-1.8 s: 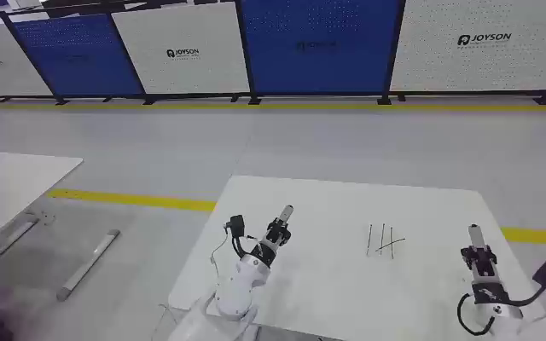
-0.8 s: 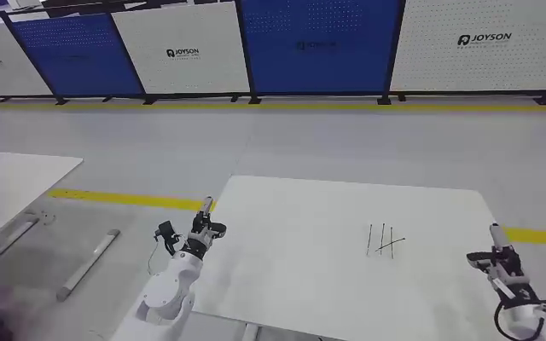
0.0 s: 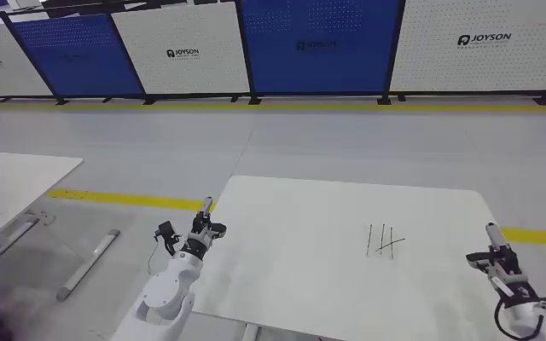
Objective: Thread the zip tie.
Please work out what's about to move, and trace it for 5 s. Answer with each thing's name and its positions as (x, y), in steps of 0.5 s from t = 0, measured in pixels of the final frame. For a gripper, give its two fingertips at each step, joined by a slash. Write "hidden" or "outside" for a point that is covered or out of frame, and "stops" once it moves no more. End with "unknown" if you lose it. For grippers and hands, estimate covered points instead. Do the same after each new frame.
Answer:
robot's right gripper: (490, 224)/(474, 252) (462, 219)/(459, 238) (450, 219)/(454, 240) (403, 212)/(423, 234) (395, 213)/(417, 240) (397, 217)/(416, 242) (407, 225)/(421, 243) (401, 224)/(417, 244) (392, 223)/(412, 244) (392, 227)/(412, 247) (394, 231)/(406, 243)

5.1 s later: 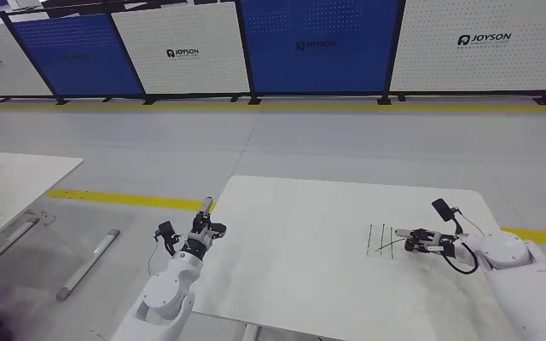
black zip tie: (391, 244) (391, 244) (392, 244) (395, 236) (397, 237) (400, 229) (400, 229) (397, 228) (390, 223) (388, 222) (379, 223)
robot's right gripper: (394, 231)/(405, 243) (394, 234)/(401, 241) (398, 237)/(398, 238) (401, 229)/(401, 229) (405, 229)/(405, 229) (411, 222)/(411, 222) (412, 222)/(412, 222) (412, 222)/(412, 222) (413, 211)/(413, 211) (400, 217)/(400, 217) (389, 221)/(389, 221)

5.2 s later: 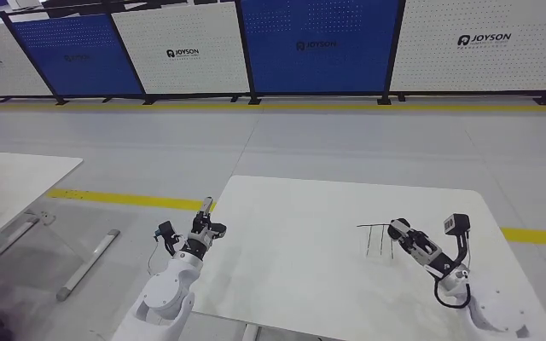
black zip tie: (375, 224) (366, 225) (358, 225) (345, 226) (331, 228) (322, 228) (320, 232) (320, 233) (321, 234) (321, 234) (317, 232)
robot's left gripper: (219, 224)/(208, 195) (267, 230)/(269, 207) (271, 232)/(277, 208) (287, 249)/(295, 226) (287, 247)/(295, 226) (298, 254)/(301, 231) (308, 252)/(313, 228) (312, 246)/(315, 221) (312, 245)/(315, 220) (320, 240)/(324, 222) (325, 230)/(325, 230)
robot's right gripper: (389, 221)/(389, 221) (389, 221)/(389, 221) (387, 221)/(386, 221) (342, 225)/(342, 225) (344, 222)/(344, 222) (336, 224)/(336, 225) (331, 229)/(331, 229) stops

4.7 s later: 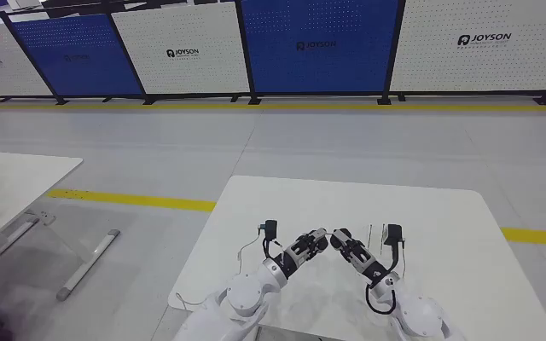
black zip tie: (321, 234) (314, 231) (307, 229) (302, 228) (297, 225) (289, 214) (283, 205) (273, 197) (280, 212) (287, 227) (292, 231)
robot's left gripper: (323, 234)/(325, 226) (325, 231)/(325, 231) (324, 229)/(324, 229) (305, 226)/(305, 226) (302, 223)/(302, 223) (294, 211)/(294, 211) (285, 196)/(285, 196) (278, 189)/(278, 189) (293, 220)/(293, 220) (294, 224)/(294, 223) (295, 233)/(296, 233)
robot's right gripper: (333, 230)/(333, 230) (333, 230)/(333, 230) (341, 226)/(338, 236) (380, 223)/(367, 239) stops

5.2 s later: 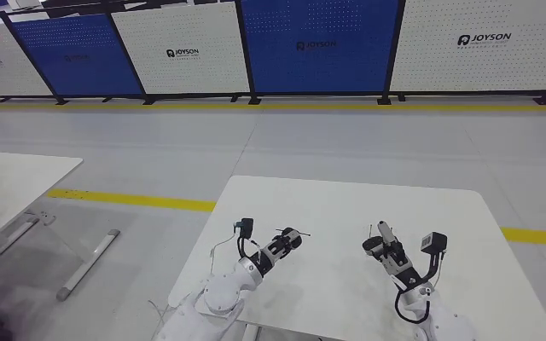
black zip tie: (293, 232) (284, 218) (274, 207) (292, 220) (298, 230) stops
robot's left gripper: (298, 230)/(299, 230) (287, 211)/(287, 211) (277, 201)/(277, 201) (301, 221)/(301, 221) (303, 224)/(303, 223) (305, 232)/(305, 231) stops
robot's right gripper: (380, 223)/(367, 239) (380, 223)/(367, 239) (380, 223)/(367, 239) (380, 223)/(367, 239) (380, 223)/(367, 239) (381, 222)/(368, 237) (369, 217)/(387, 226) (370, 216)/(388, 226) (371, 216)/(403, 222) (371, 215)/(404, 221) (363, 216)/(410, 216)

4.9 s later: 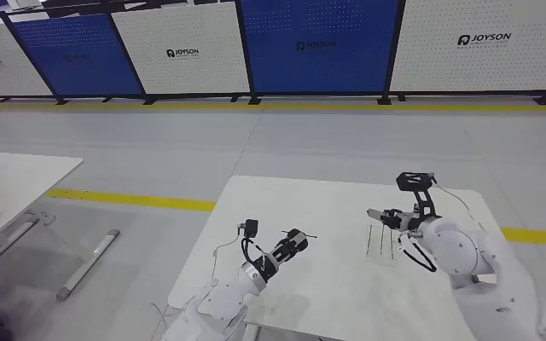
robot's right gripper: (366, 212)/(413, 213) (361, 217)/(407, 217) (360, 220)/(404, 217) (370, 233)/(408, 227) (372, 233)/(405, 228) (373, 233)/(398, 231) (373, 233)/(399, 231) (373, 221)/(408, 224) (380, 215)/(419, 220) (381, 220)/(426, 224) (371, 230)/(411, 231)

